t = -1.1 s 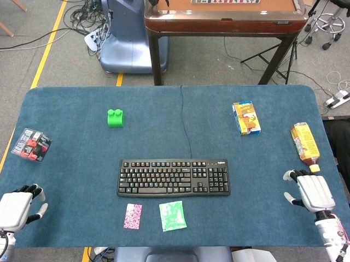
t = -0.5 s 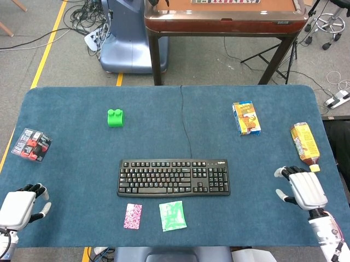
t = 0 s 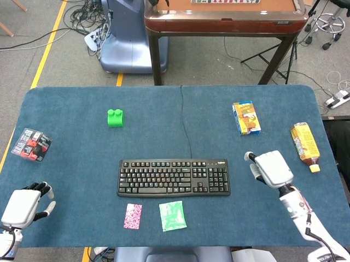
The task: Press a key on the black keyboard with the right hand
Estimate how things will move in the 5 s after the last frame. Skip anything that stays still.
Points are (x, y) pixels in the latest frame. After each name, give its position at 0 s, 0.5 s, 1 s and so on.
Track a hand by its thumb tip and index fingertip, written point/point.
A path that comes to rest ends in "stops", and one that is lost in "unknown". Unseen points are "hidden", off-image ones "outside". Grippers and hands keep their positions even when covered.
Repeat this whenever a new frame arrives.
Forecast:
right robot hand: (252, 165)/(246, 159) (221, 162)/(214, 156) (200, 168)/(193, 163) (186, 177)/(179, 173) (183, 180)/(176, 177) (183, 181)/(176, 178) (182, 182)/(176, 179) (181, 180)/(174, 177) (207, 178)/(200, 173) (262, 184)/(254, 176) (296, 191)/(290, 186)

